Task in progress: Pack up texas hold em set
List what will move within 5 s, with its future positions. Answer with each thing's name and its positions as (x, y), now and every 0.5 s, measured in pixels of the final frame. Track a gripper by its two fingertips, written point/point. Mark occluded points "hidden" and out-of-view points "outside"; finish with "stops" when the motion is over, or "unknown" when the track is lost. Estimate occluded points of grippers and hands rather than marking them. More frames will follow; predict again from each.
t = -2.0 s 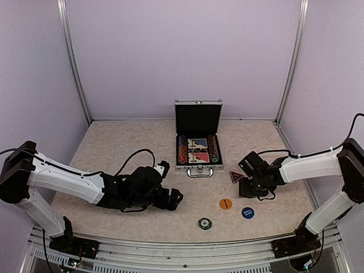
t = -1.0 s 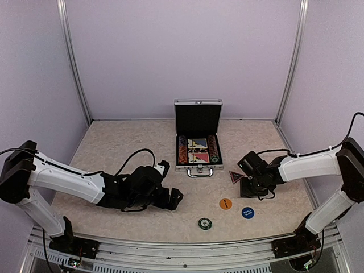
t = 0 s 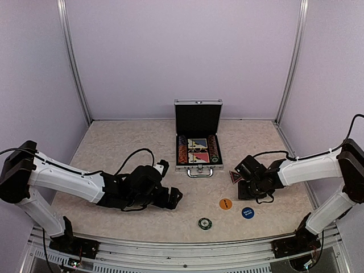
robot's left gripper: (160, 189)/(182, 195) (160, 190)/(181, 196) (160, 190)/(181, 196) (159, 190)/(181, 196) (158, 190)/(179, 195) (155, 189)/(176, 193) (155, 189)/(176, 193) (155, 189)/(176, 193) (155, 190)/(176, 195) (179, 198)/(197, 213) (199, 209)/(213, 229)
robot's right gripper: (240, 194)/(252, 194) (241, 194)/(250, 194) (241, 198)/(249, 197) (222, 201)/(231, 198) (200, 211)/(209, 206) (195, 221)/(204, 216) (200, 225)/(209, 220) (200, 225)/(210, 220) (197, 224)/(211, 216) (214, 199)/(240, 192) (224, 200)/(250, 193)

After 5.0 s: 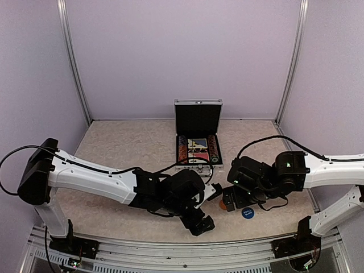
robot's left gripper: (200, 209)/(214, 228) (199, 213)/(212, 233) (201, 218)/(211, 238) (202, 219)/(209, 234) (203, 220)/(209, 231) (204, 221)/(209, 229) (202, 216)/(211, 235) (181, 213)/(193, 233) (143, 180)/(163, 191) (138, 176)/(159, 185) (138, 177)/(159, 185)
robot's right gripper: (224, 200)/(249, 193) (230, 199)/(255, 192) (229, 194)/(254, 188) (230, 193)/(255, 188) (229, 193)/(254, 187) (229, 192)/(254, 187) (228, 194)/(253, 188) (223, 203)/(247, 196) (198, 219)/(222, 208) (188, 229)/(212, 219) (194, 231)/(215, 220)

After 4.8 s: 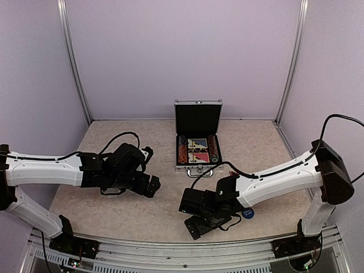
robot's left gripper: (138, 177)/(159, 185) (139, 176)/(160, 185) (139, 177)/(160, 186) (139, 177)/(160, 186) (139, 177)/(160, 186) (139, 177)/(160, 186) (139, 177)/(160, 185) (139, 177)/(160, 185) (139, 177)/(160, 185) (142, 177)/(163, 185) (148, 178)/(169, 184)
robot's right gripper: (192, 231)/(214, 220) (197, 229)/(215, 220) (198, 228)/(211, 221) (199, 228)/(210, 222) (200, 228)/(210, 222) (197, 228)/(212, 220) (198, 230)/(210, 222) (200, 229)/(210, 222) (201, 228)/(209, 223) (203, 218)/(211, 213) (203, 208)/(210, 202)

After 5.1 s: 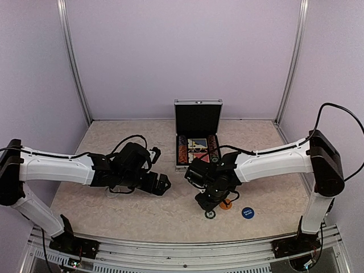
robot's left gripper: (150, 179)/(170, 185) (170, 190)/(185, 189) (186, 196)/(196, 189) (196, 197)/(202, 188) (203, 199)/(207, 191) (207, 203)/(210, 195) (206, 206)/(209, 198) (205, 208)/(207, 201) (207, 209)/(209, 202) (207, 210)/(209, 204) (207, 211)/(209, 206)

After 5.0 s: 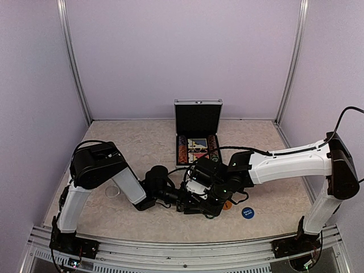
robot's left gripper: (207, 211)/(208, 207) (207, 211)/(208, 207) (207, 208)/(207, 206) (204, 196)/(205, 196) (212, 145)/(214, 146) (211, 150)/(212, 153) (217, 150)/(218, 153) (218, 156)/(218, 159) (217, 157)/(218, 161) (217, 157)/(218, 162) (214, 150)/(217, 160)
robot's right gripper: (203, 212)/(208, 203) (203, 212)/(207, 203) (203, 211)/(208, 203) (202, 204)/(216, 183) (226, 179)/(246, 165) (233, 174)/(255, 163) (234, 176)/(256, 165) (235, 180)/(257, 170) stops

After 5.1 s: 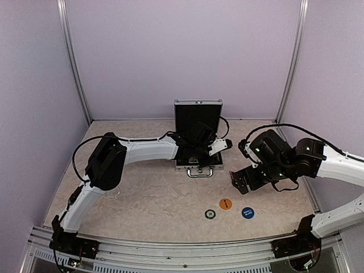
robot's left gripper: (213, 150)/(217, 160) (207, 140)/(216, 157) (177, 130)/(196, 139) (155, 156)/(177, 159) (150, 155)/(172, 157) (147, 151)/(169, 152) (147, 159)/(169, 160) (153, 178)/(172, 178) (167, 191)/(185, 190) (187, 203)/(198, 199) (195, 207)/(202, 202)
robot's right gripper: (234, 182)/(255, 173) (227, 187)/(248, 177) (211, 217)/(229, 201) (204, 221)/(220, 208) (203, 220)/(215, 211) (202, 220)/(212, 213) (204, 219)/(212, 213) (204, 217)/(212, 211) (202, 213)/(210, 207) stops

